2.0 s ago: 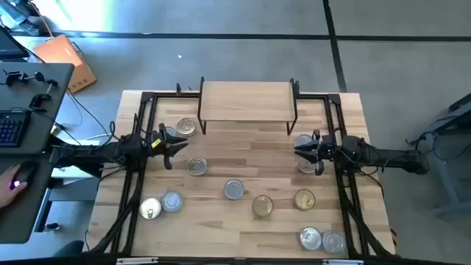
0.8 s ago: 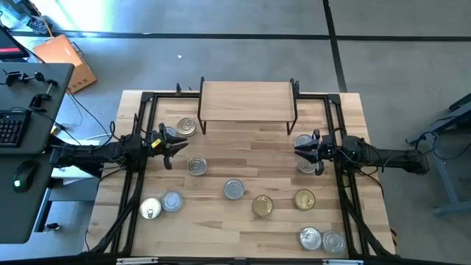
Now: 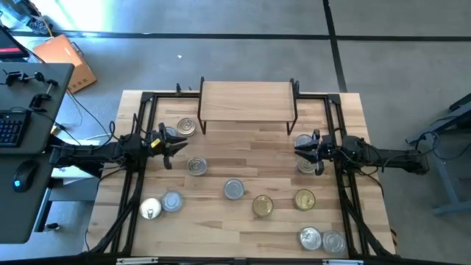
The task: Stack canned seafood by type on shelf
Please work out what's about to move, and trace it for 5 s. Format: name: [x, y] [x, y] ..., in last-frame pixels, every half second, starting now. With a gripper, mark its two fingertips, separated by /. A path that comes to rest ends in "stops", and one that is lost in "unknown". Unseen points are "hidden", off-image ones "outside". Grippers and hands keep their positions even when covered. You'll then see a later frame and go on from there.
silver pull-tab can: [197, 166] [197, 166] [198, 165] [198, 164] [200, 163] [210, 166] [215, 163] [227, 158] [226, 103] [217, 93] [218, 93]
robot's left gripper: [187, 139]/[188, 143] [184, 169]/[182, 174] [196, 160]/[195, 171] [204, 165]/[203, 175] [203, 167]/[203, 171] [213, 175]/[213, 175] [219, 171]/[219, 171] [231, 165]/[231, 165] [232, 108]/[232, 108] [223, 96]/[223, 96] [225, 92]/[229, 98]

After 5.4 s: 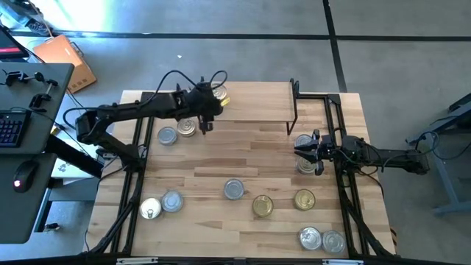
robot's left gripper: [216, 99]/[216, 109] [214, 98]/[214, 102] [217, 99]/[217, 99] [221, 91]/[222, 95] [222, 96]/[223, 102] [222, 95]/[222, 95] [219, 92]/[219, 92] [216, 87]/[218, 93] [215, 85]/[217, 90] [229, 122]/[229, 128] [228, 157]/[229, 163]

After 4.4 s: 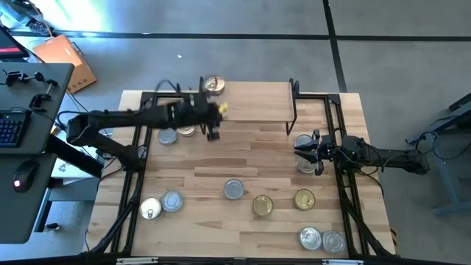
grey-lidded can: [234, 189] [234, 189] [234, 189] [234, 189] [234, 188] [234, 182] [234, 176] [234, 174] [233, 172] [233, 170] [233, 168]
robot's left gripper: [226, 113]/[227, 119] [230, 155]/[230, 161] [219, 168]/[220, 174] [221, 179]/[222, 184] [231, 182]/[232, 187] [224, 167]/[225, 172] [223, 171]/[223, 176] [223, 173]/[224, 179] [225, 173]/[226, 179] [219, 166]/[220, 172] [221, 173]/[221, 179]
robot's right gripper: [294, 152]/[294, 149] [294, 152]/[294, 148] [299, 152]/[298, 148] [273, 167]/[272, 160] [250, 192]/[247, 183] [237, 192]/[232, 183] [235, 186]/[234, 183] [235, 181]/[233, 176] [240, 177]/[236, 170] [237, 171]/[236, 170] [236, 169]/[236, 169]

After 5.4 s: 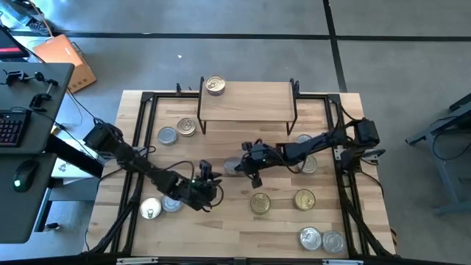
grey-lidded can: [233, 166] [233, 166] [233, 166] [234, 167] [234, 167] [236, 168] [241, 148] [244, 105] [246, 108] [244, 103] [244, 98]
robot's left gripper: [222, 173]/[222, 178] [227, 164]/[227, 173] [233, 165]/[233, 171] [233, 166]/[233, 171] [234, 166]/[235, 171] [233, 166]/[233, 175] [212, 164]/[216, 173] stops
robot's right gripper: [235, 169]/[235, 169] [234, 168]/[234, 168] [234, 169]/[234, 169] [237, 176]/[234, 167] [239, 175]/[236, 164] [238, 171]/[237, 166] [239, 157]/[239, 151] [244, 108]/[245, 102] [245, 113]/[245, 100] [244, 105]/[244, 102] [243, 96]/[243, 96]

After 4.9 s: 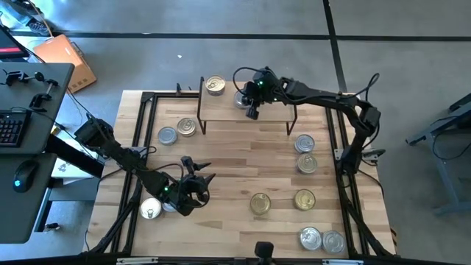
grey-lidded can: [244, 99] [244, 96] [244, 95] [245, 92] stops
robot's right gripper: [243, 99]/[243, 98] [245, 88]/[245, 87] [244, 96]/[244, 96] [244, 94]/[244, 94] [246, 92]/[246, 92] [245, 86]/[245, 86] [249, 91]/[249, 91] [247, 92]/[247, 92] [249, 93]/[249, 92] [248, 89]/[248, 89] [250, 138]/[250, 138]

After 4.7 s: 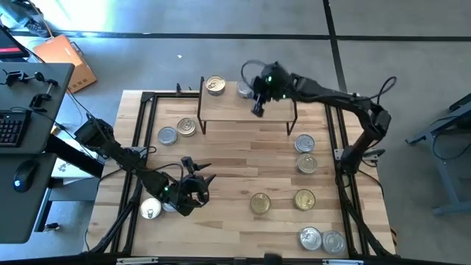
gold can: [260, 203] [260, 203] [260, 203] [260, 203] [260, 203] [258, 199] [256, 195] [255, 188] [249, 181] stops
robot's left gripper: [211, 164]/[216, 174] [212, 162]/[216, 172] [217, 158]/[221, 168] [219, 159]/[222, 169] [221, 160]/[224, 170] [221, 160]/[225, 171] [222, 162]/[225, 172] [222, 164]/[225, 174] [229, 176]/[231, 186] [230, 178]/[232, 188] [236, 176]/[236, 186]
robot's right gripper: [247, 100]/[247, 100] [261, 155]/[261, 154] [284, 198]/[284, 198] [293, 204]/[293, 197] [274, 214]/[272, 205] [266, 218]/[262, 212] [263, 206]/[261, 203] [259, 195]/[259, 195] [251, 190]/[251, 190] [246, 187]/[246, 187] [246, 184]/[246, 184]

